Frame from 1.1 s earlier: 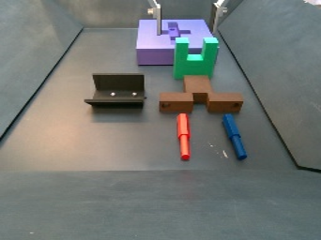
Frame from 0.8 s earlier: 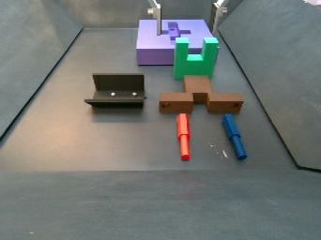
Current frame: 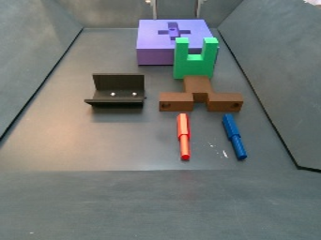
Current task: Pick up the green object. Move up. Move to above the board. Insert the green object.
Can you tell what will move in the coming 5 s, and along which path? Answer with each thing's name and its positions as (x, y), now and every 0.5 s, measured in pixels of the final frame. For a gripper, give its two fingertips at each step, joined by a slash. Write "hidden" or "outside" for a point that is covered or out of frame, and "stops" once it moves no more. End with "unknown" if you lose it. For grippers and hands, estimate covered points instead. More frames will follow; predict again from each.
green U-shaped block: (195, 60) (195, 60) (195, 60) (195, 60) (195, 60) (191, 57) (193, 57) (193, 51) (194, 42) (196, 15) hidden
gripper: (155, 17)/(193, 16) (156, 25)/(190, 23) (159, 39)/(192, 37) (161, 50)/(193, 47) (163, 54)/(194, 52) (170, 52)/(184, 51) (168, 52)/(183, 51) (168, 52)/(182, 51) (167, 39)/(182, 38) outside outside

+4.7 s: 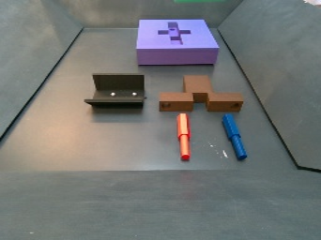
green U-shaped block: (199, 1) hidden hidden hidden (178, 2) (178, 5) (178, 10) (177, 15) (176, 16) (175, 17) (175, 20)
gripper: outside outside outside outside outside outside (158, 2)/(170, 3) (158, 8)/(170, 8) (157, 9)/(169, 9) (155, 9)/(167, 9) (157, 11)/(169, 11)

